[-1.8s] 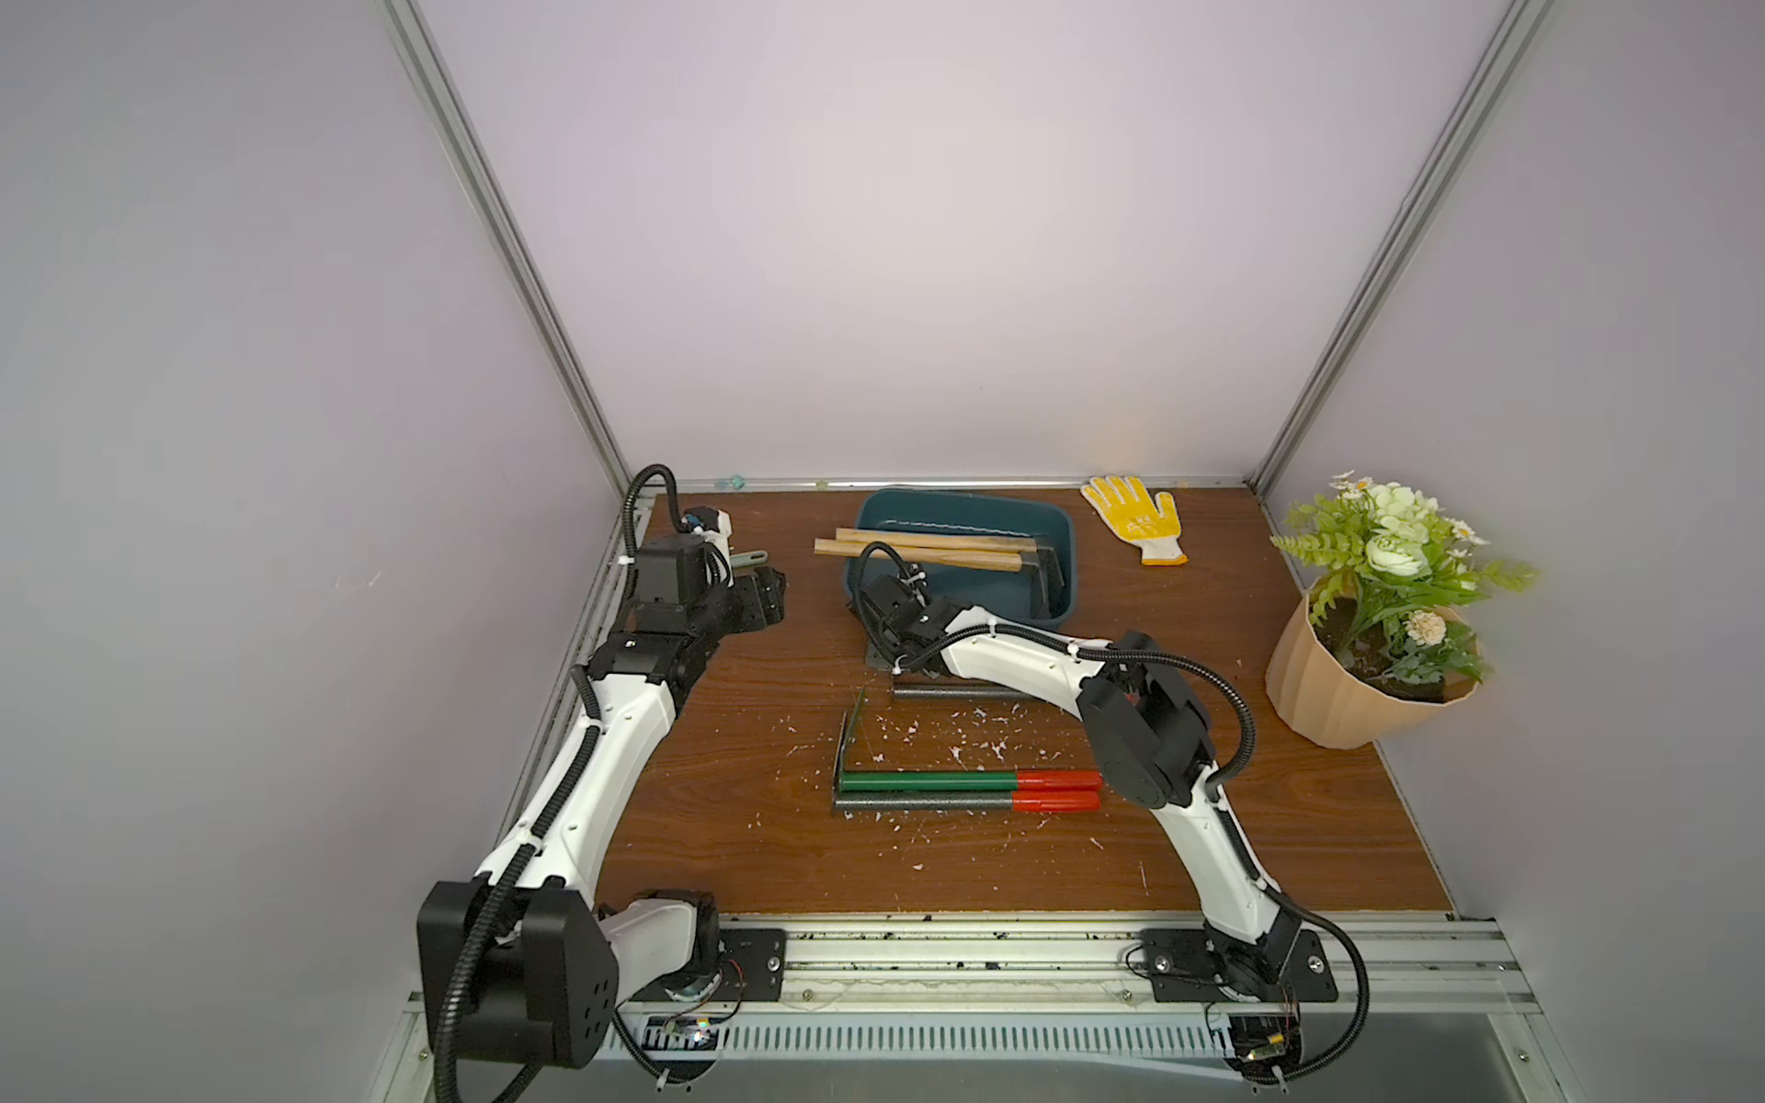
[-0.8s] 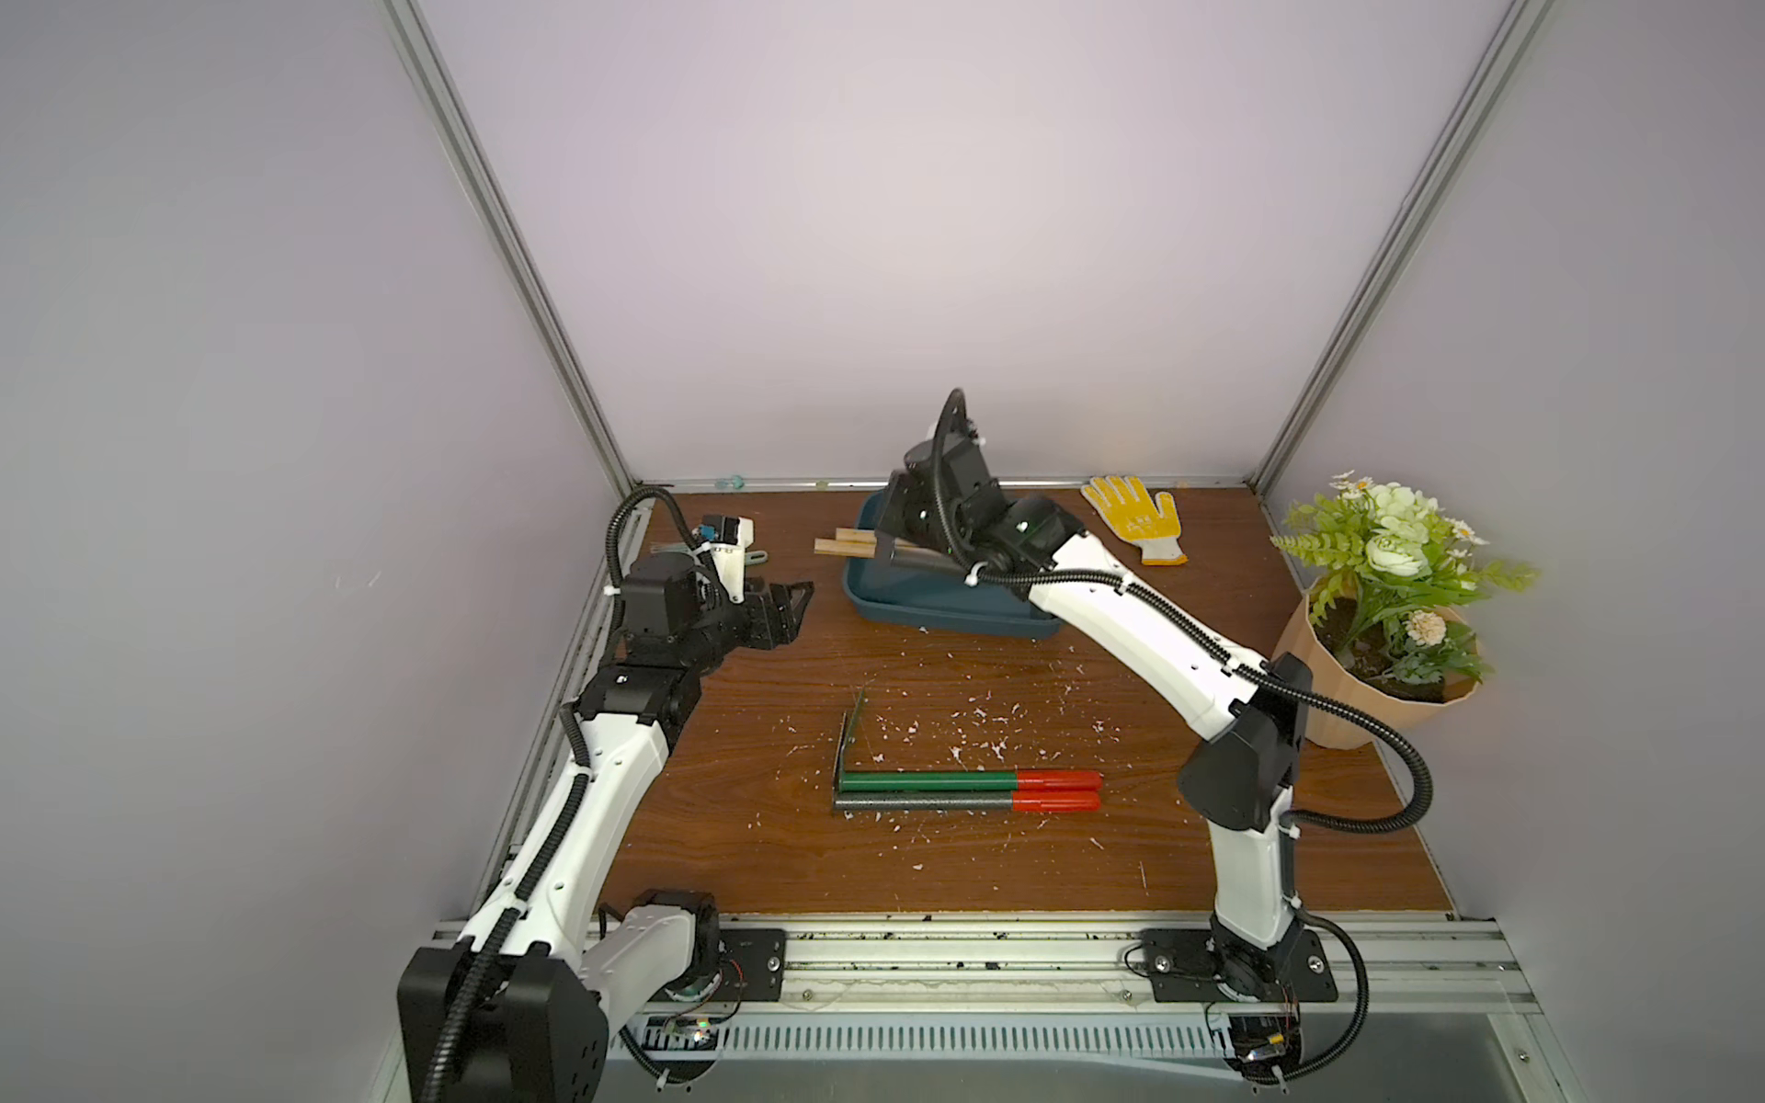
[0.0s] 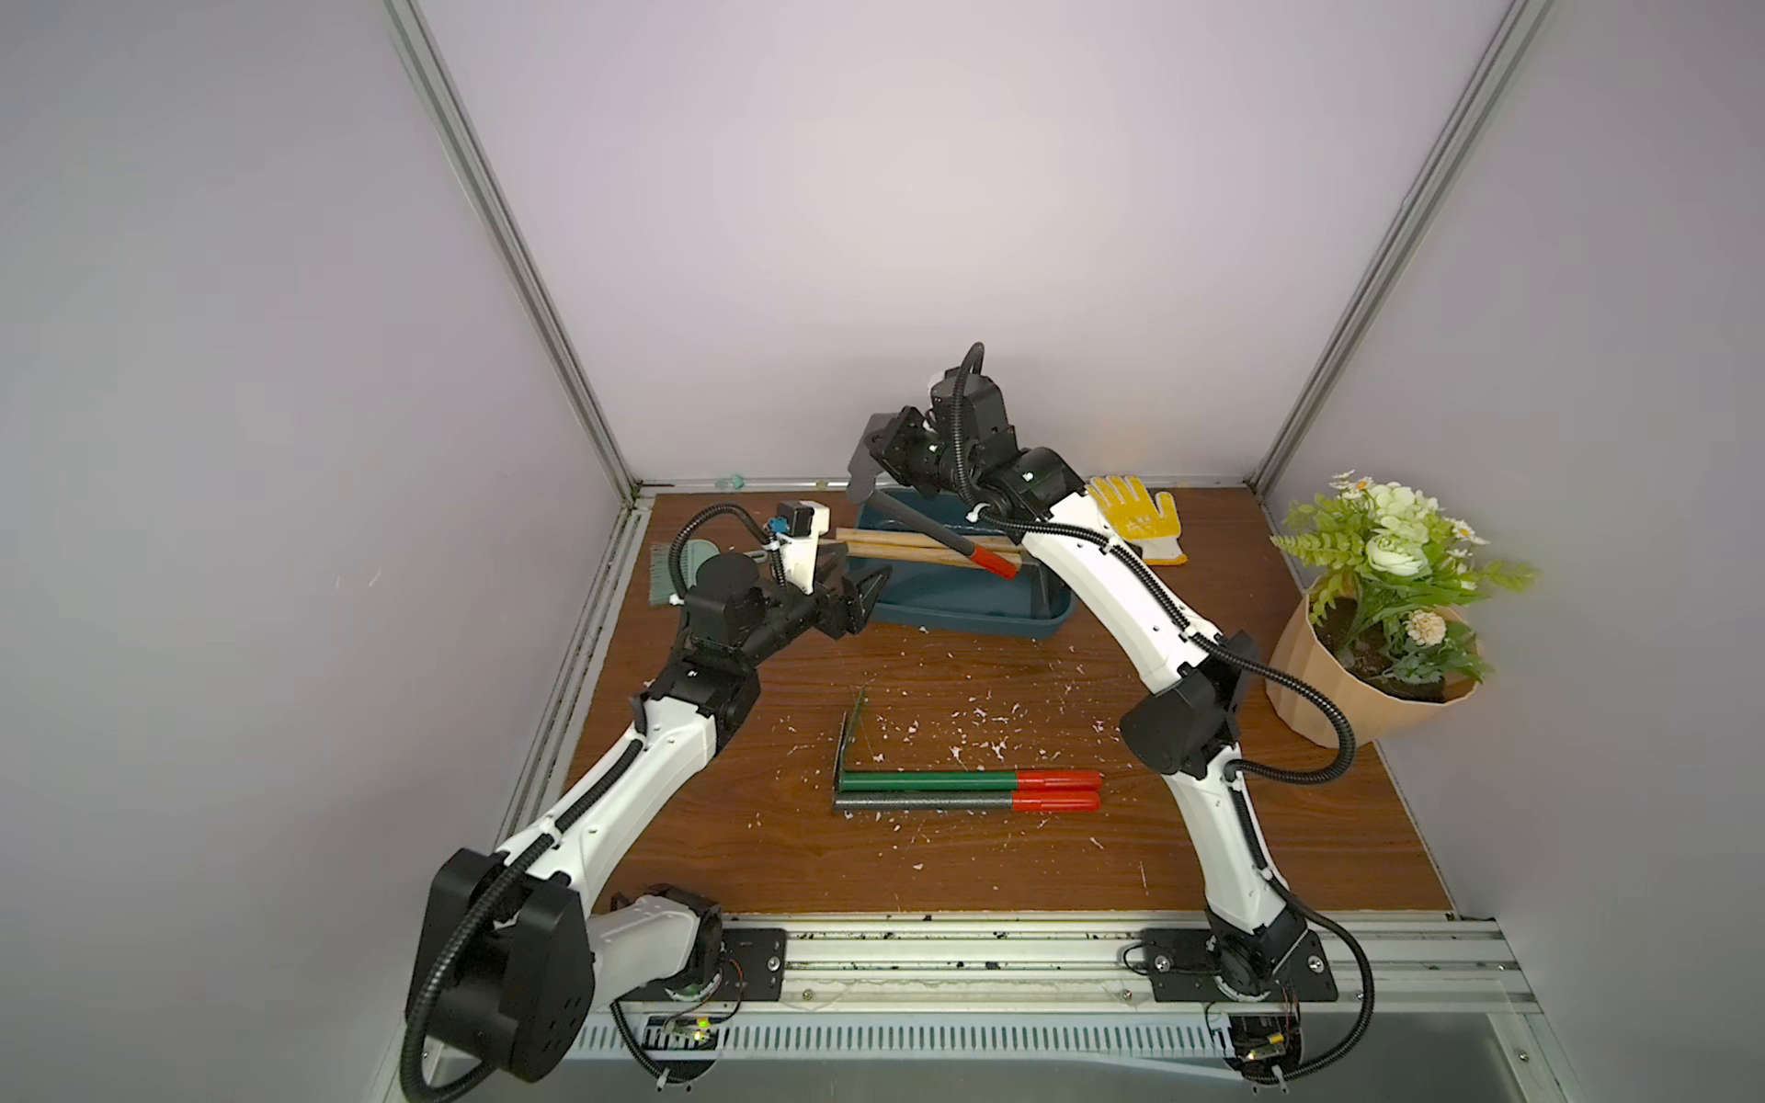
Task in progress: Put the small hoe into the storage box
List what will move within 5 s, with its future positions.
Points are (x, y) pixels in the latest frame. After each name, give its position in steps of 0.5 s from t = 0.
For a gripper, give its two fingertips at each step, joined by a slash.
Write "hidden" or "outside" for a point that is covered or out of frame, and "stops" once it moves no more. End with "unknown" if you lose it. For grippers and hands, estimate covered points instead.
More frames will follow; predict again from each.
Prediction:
gray hoe with red grip: (916, 516) (897, 504) (887, 503) (880, 504) (874, 527) (868, 563) (863, 600) (866, 620) (875, 630) (870, 641) (876, 597)
robot's left gripper: (847, 548)/(888, 567) (840, 511)/(885, 526) (857, 494)/(899, 504) (873, 484)/(885, 486) (867, 491)/(881, 493) (843, 426)/(856, 428) (870, 525)/(880, 528) (872, 540)/(881, 544) (888, 554)/(897, 558) (895, 560)/(904, 564) (814, 507)/(860, 522)
robot's right gripper: (872, 438)/(872, 439) (859, 431)/(859, 431) (847, 435)/(847, 436) (844, 433)/(844, 434) (897, 392)/(907, 406) (955, 394)/(970, 394) (926, 488)/(938, 469) (927, 497)/(938, 475) (891, 510)/(900, 486) (889, 504)/(892, 496) (949, 501)/(950, 500)

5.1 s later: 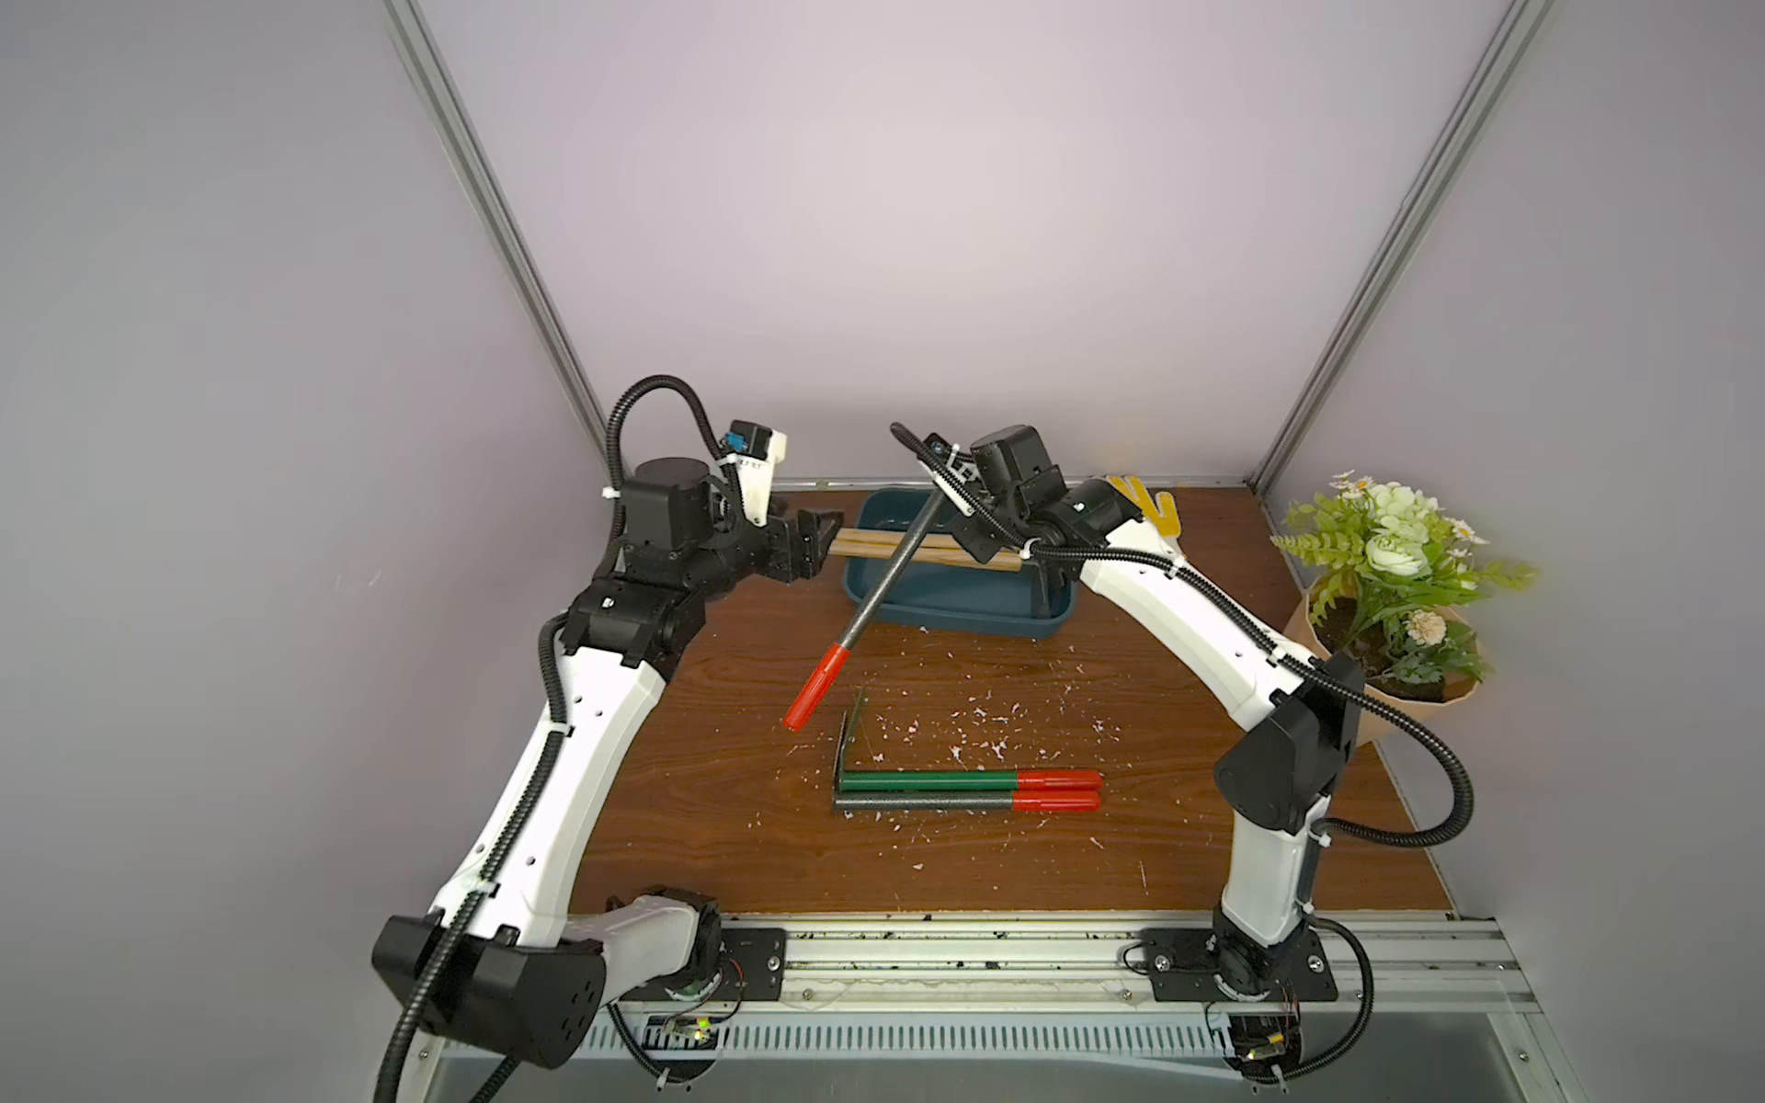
gray hoe with red grip: (877, 590) (924, 496) (924, 496) (951, 535) (946, 554) (946, 555) (949, 574) stops
robot's left gripper: (791, 503)/(842, 517) (759, 492)/(815, 497) (762, 501)/(816, 504) (772, 511)/(822, 512) (774, 517)/(822, 516) (765, 518)/(812, 516) stops
robot's right gripper: (964, 506)/(964, 505) (982, 504)/(983, 503) (1013, 526)/(1014, 526) (1031, 554)/(1032, 554) (1029, 576)/(1030, 577) (1019, 578)/(1020, 579) (1036, 599)/(1037, 599) (1035, 599)/(1041, 599) (1025, 528)/(1042, 529) (970, 601)/(982, 600) (968, 598)/(979, 598)

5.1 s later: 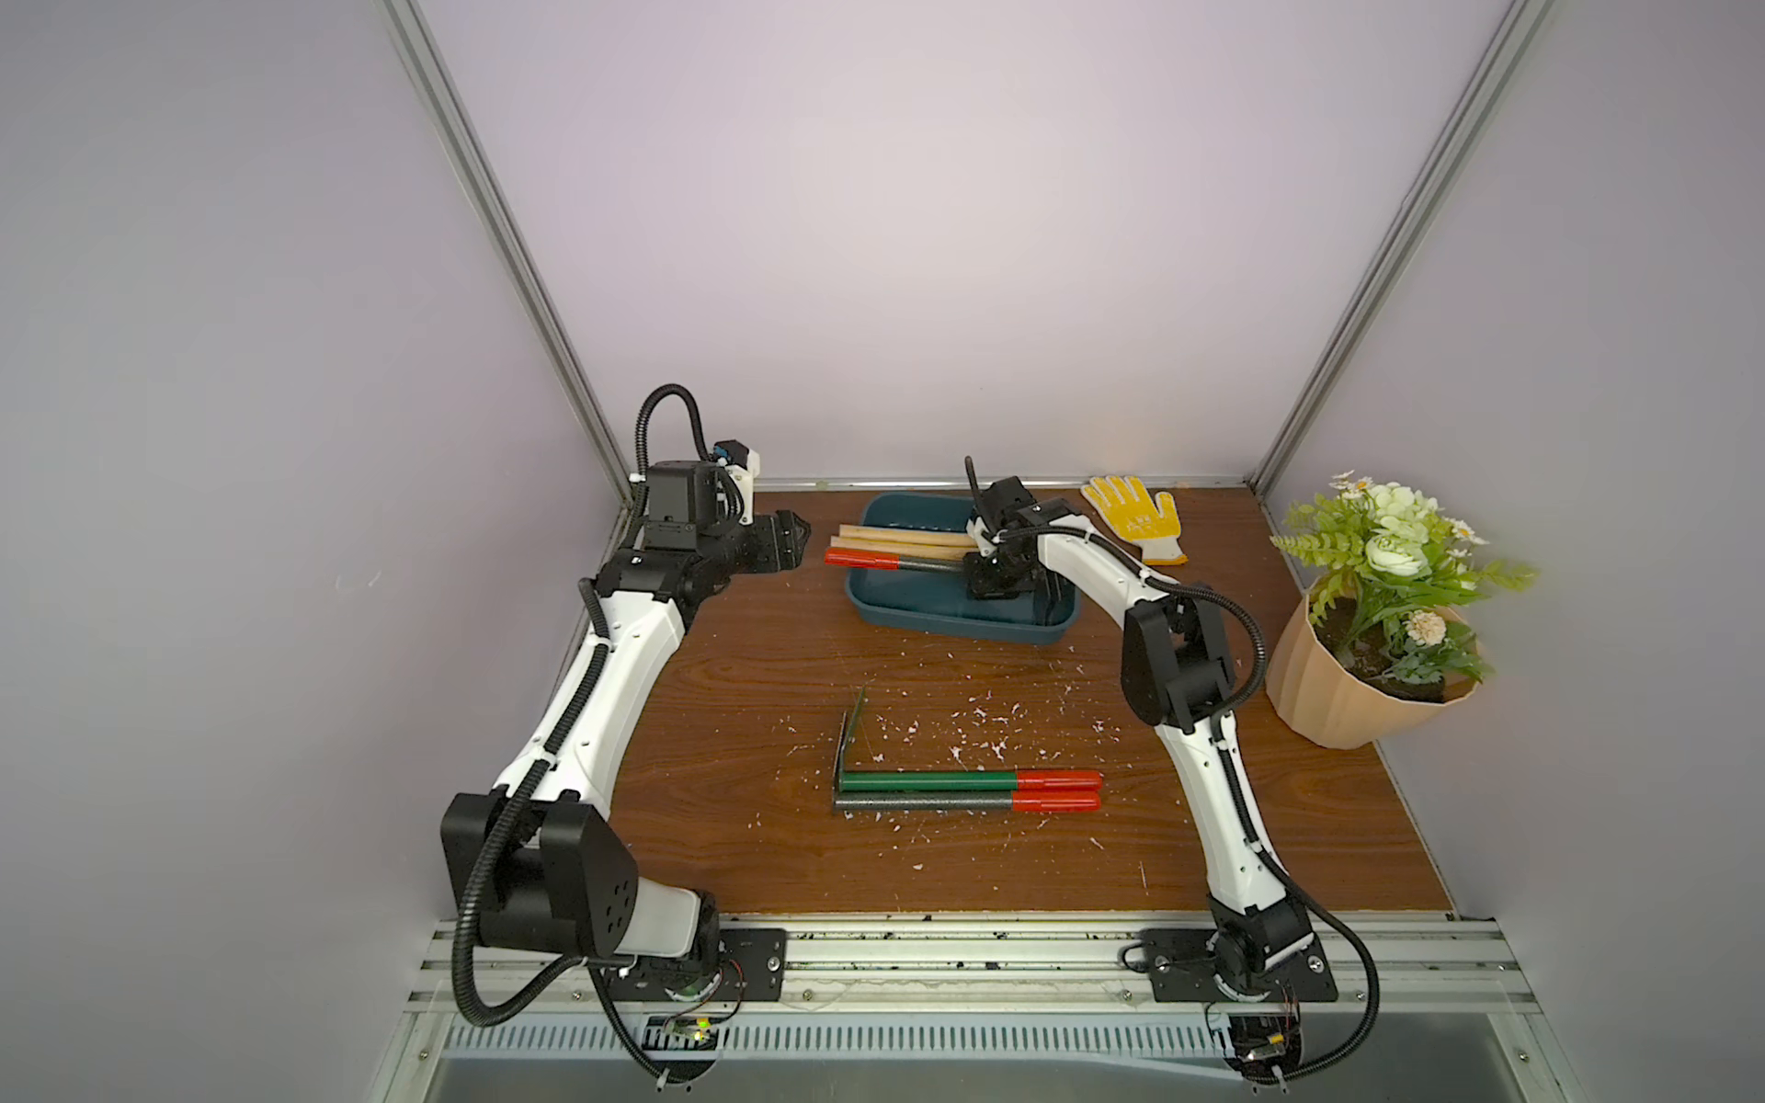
green hoe with red grip: (957, 778) (957, 778) (957, 778) (957, 778) (957, 778) (956, 769) (954, 758) (946, 720) (949, 695) (933, 586) (925, 507)
robot's left gripper: (762, 531)/(808, 528) (759, 532)/(806, 530) (750, 547)/(799, 544) (741, 553)/(789, 545) (724, 558)/(774, 550) (714, 562)/(764, 553) (713, 565)/(761, 556) (712, 565)/(761, 556) (729, 559)/(775, 555) (770, 559)/(815, 564) (845, 549)/(888, 564)
robot's right gripper: (972, 595)/(982, 594) (985, 583)/(993, 582) (939, 578)/(955, 572) (862, 699)/(885, 695) (851, 693)/(871, 691) (854, 700)/(872, 699) (844, 697)/(858, 697) (854, 688)/(858, 688) (873, 643)/(875, 643) (896, 414)/(897, 415) (907, 414)/(908, 415)

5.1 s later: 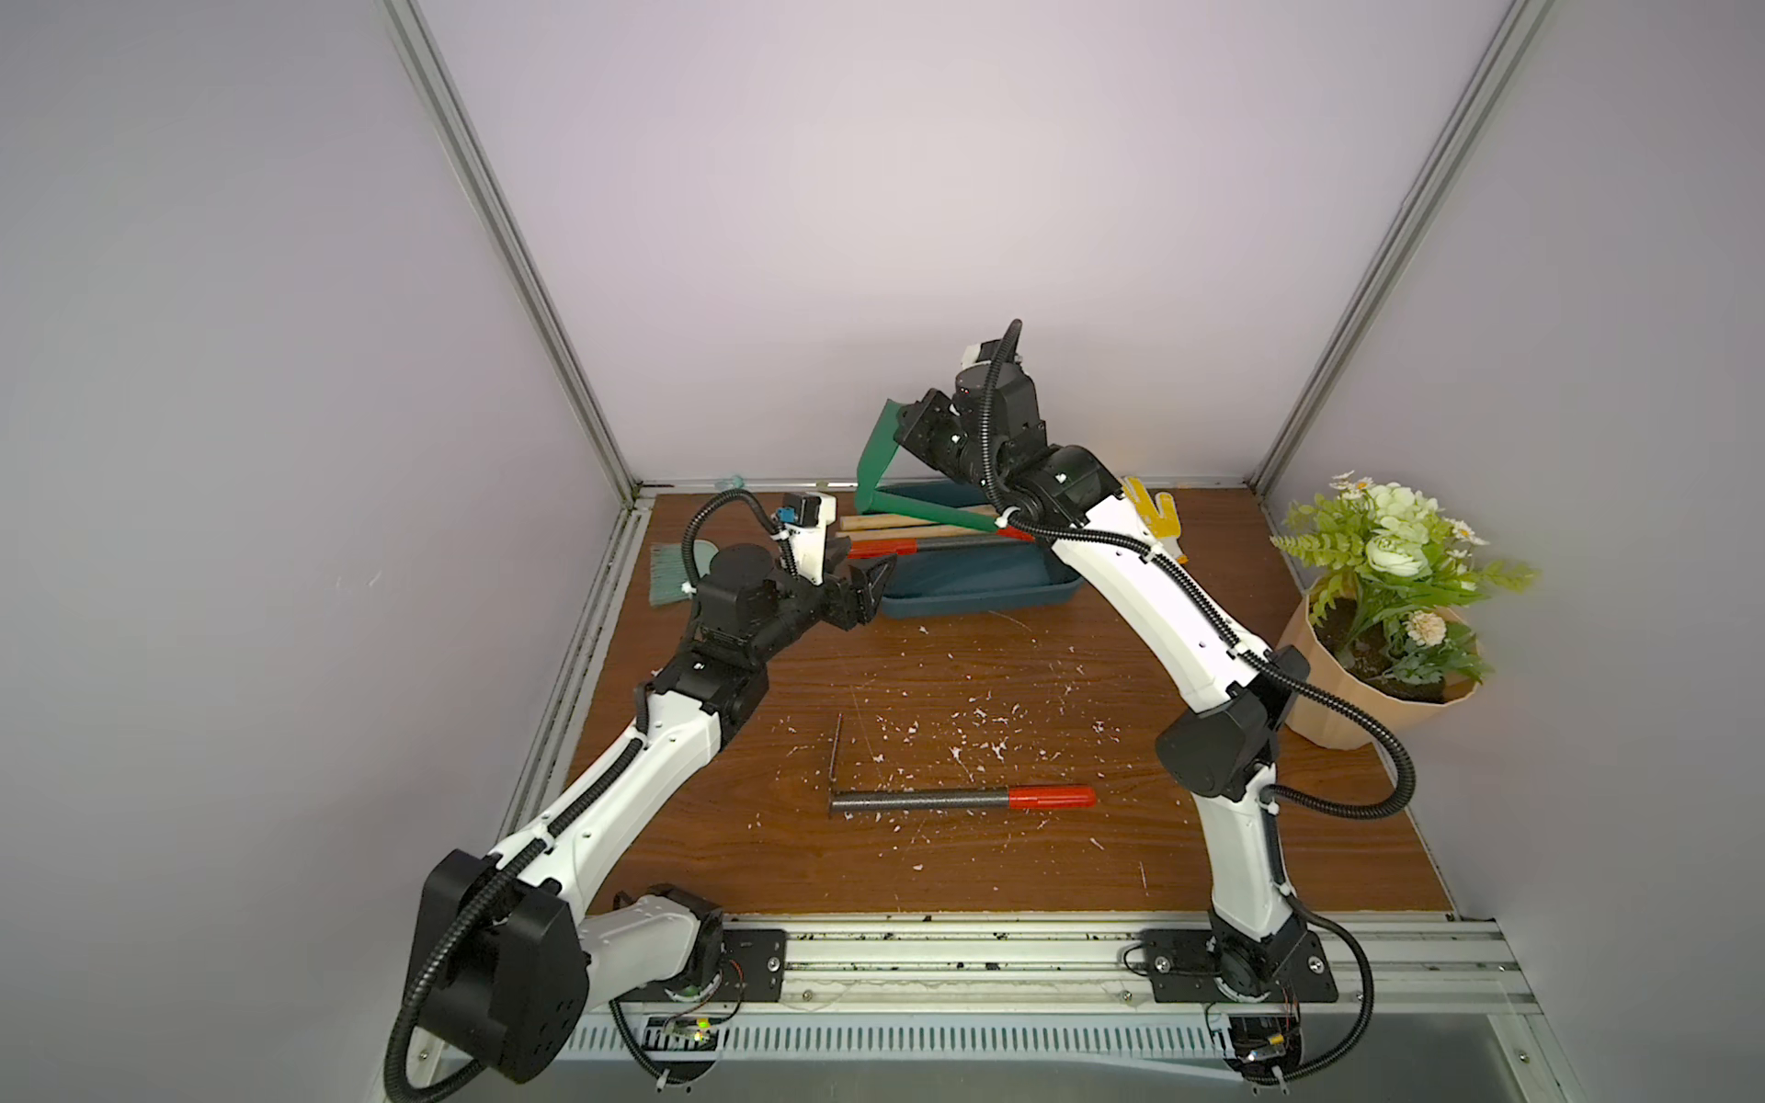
green hoe with red grip: (924, 491) (907, 488) (899, 474) (892, 486) (888, 505) (876, 493) (859, 496) (852, 568) (868, 606) (865, 619) (859, 598)
gray hoe with red grip: (954, 797) (954, 797) (954, 797) (954, 797) (954, 797) (954, 797) (954, 797) (956, 801) (968, 820) stops
robot's left gripper: (854, 543)/(897, 559) (848, 523)/(894, 534) (859, 500)/(901, 508) (866, 468)/(901, 475) (873, 475)/(887, 478) (833, 450)/(846, 450) (865, 417)/(878, 421) (881, 502)/(891, 508) (908, 538)/(916, 545) (910, 538)/(919, 545) (902, 522)/(918, 534)
robot's right gripper: (903, 411)/(904, 412) (896, 408)/(897, 410) (902, 395)/(903, 396) (891, 412)/(892, 414) (892, 415)/(894, 418) (988, 381)/(1004, 393) (1006, 439)/(1021, 434) (972, 513)/(985, 497) (933, 520)/(945, 502) (926, 509)/(931, 502) (938, 503)/(939, 501)

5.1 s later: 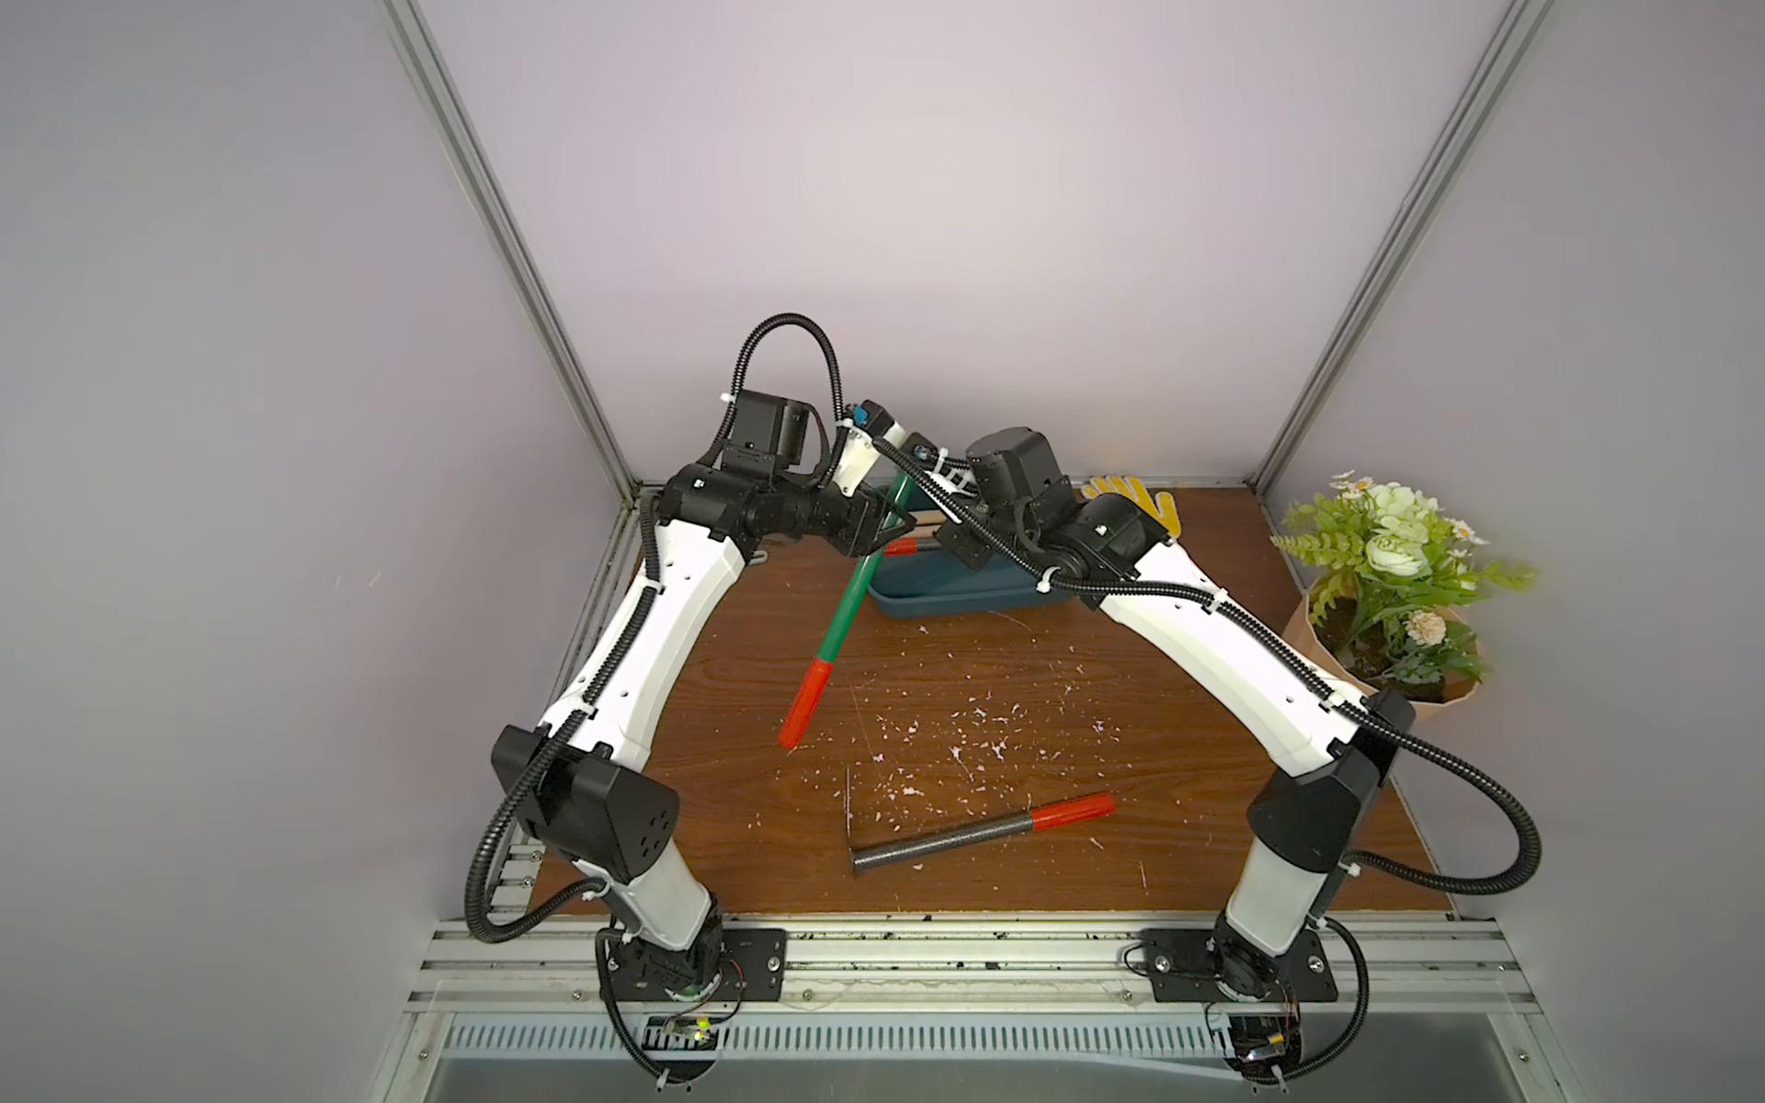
green hoe with red grip: (858, 593) (907, 505) (932, 502) (940, 505) (956, 499) (970, 502) (974, 510) (966, 512) (955, 518) (948, 528) (948, 542)
robot's left gripper: (895, 509)/(914, 523) (839, 499)/(870, 516) (869, 510)/(900, 529) (874, 517)/(902, 536) (861, 519)/(893, 540) (838, 521)/(871, 544) (867, 555)/(879, 570) (875, 557)/(889, 571) (878, 586)/(890, 593) (894, 603)/(904, 609) (899, 615)/(908, 621)
robot's right gripper: (950, 497)/(950, 496) (1013, 474)/(1014, 473) (1026, 504)/(1028, 504) (1033, 508)/(1034, 508) (1036, 510)/(1037, 510) (1063, 505)/(1064, 505) (1063, 506)/(1066, 506) (1065, 489)/(1088, 486) (1089, 546)/(1116, 532) (1061, 536)/(1085, 520) (1034, 515)/(1057, 500)

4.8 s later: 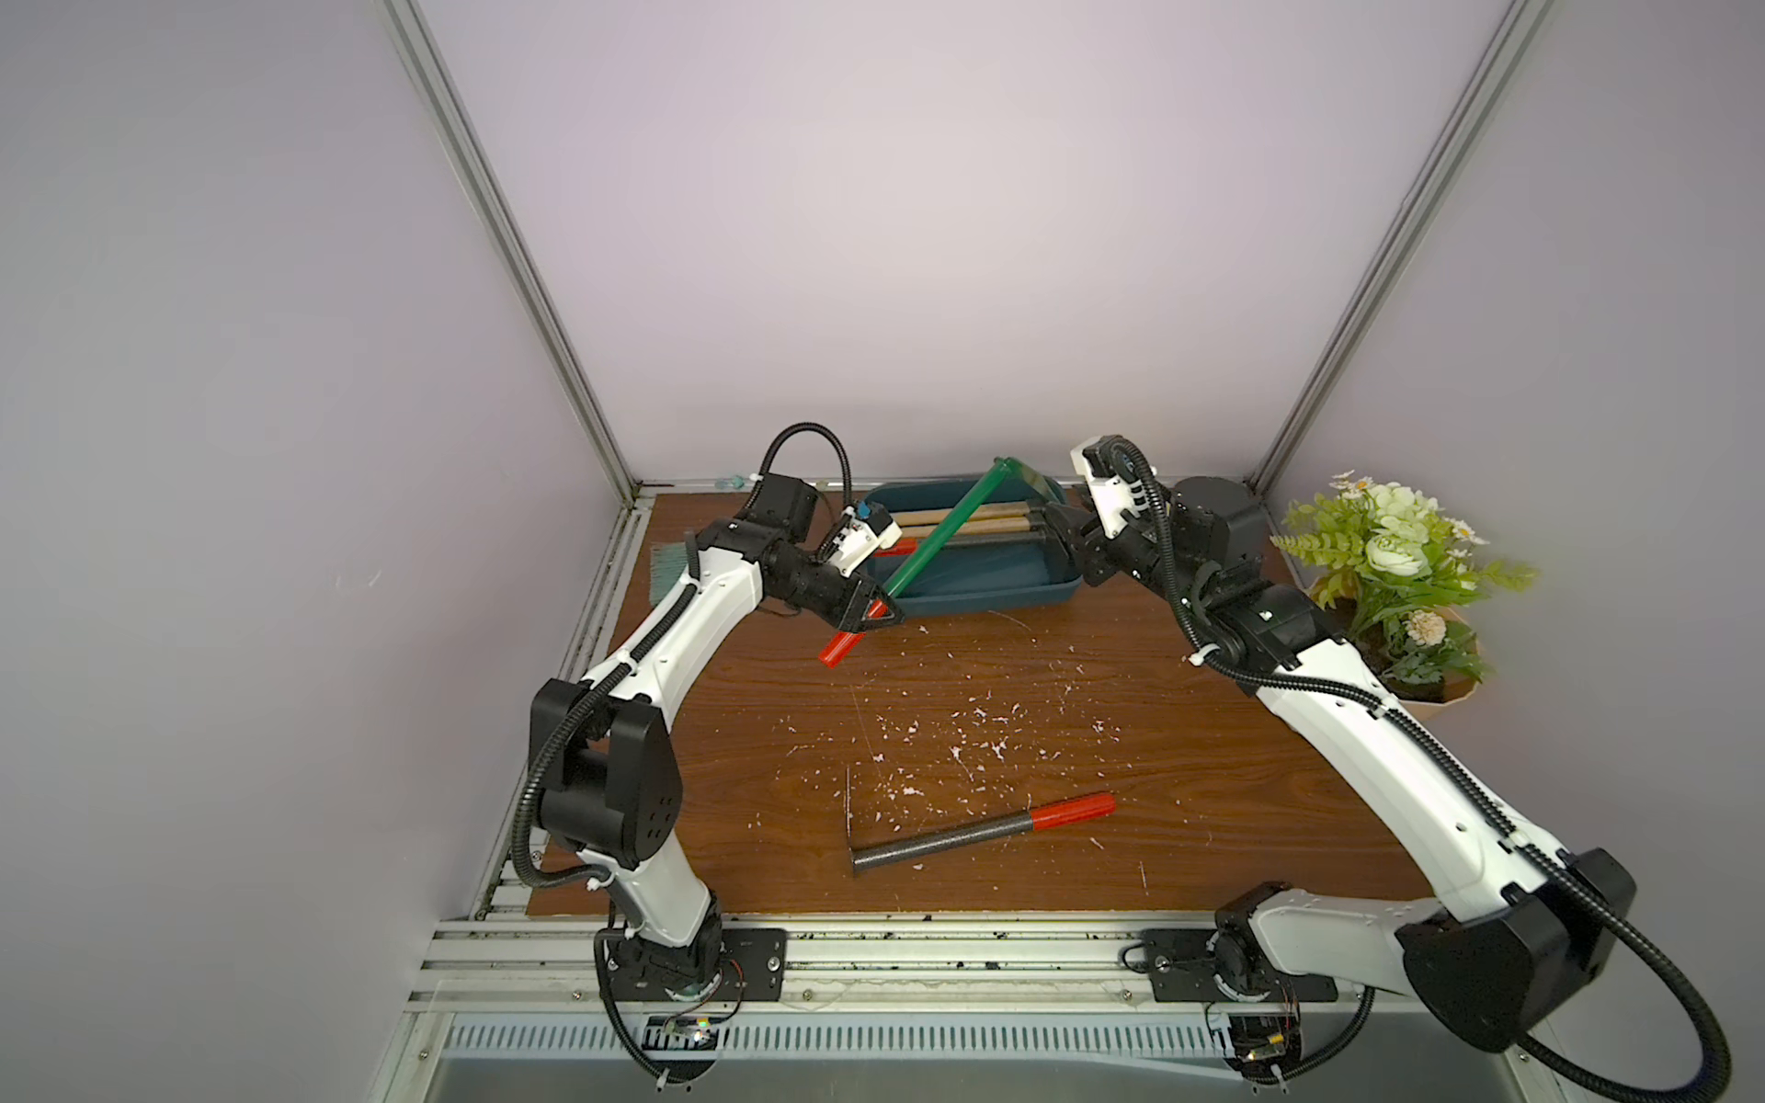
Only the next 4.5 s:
green hoe with red grip: (946, 538) (952, 549) (946, 560) (946, 565) (946, 563) (940, 582) (971, 563) (971, 576) (964, 580) (960, 556)
robot's left gripper: (895, 612)/(905, 619) (904, 618)/(913, 625) (900, 625)/(910, 631) (889, 567)/(913, 590) (890, 583)/(901, 597) (882, 619)/(894, 631) (919, 606)/(928, 618) (920, 619)/(930, 631) (920, 626)/(932, 639) (839, 510)/(901, 553)
robot's right gripper: (1049, 508)/(1072, 492) (1029, 500)/(1048, 487) (1039, 498)/(1042, 495) (1038, 499)/(1040, 497) (1042, 491)/(1044, 490) (1055, 521)/(1083, 504) (1050, 550)/(1076, 532) (1058, 521)/(1084, 504) (1051, 510)/(1052, 510) (1038, 498)/(1039, 497)

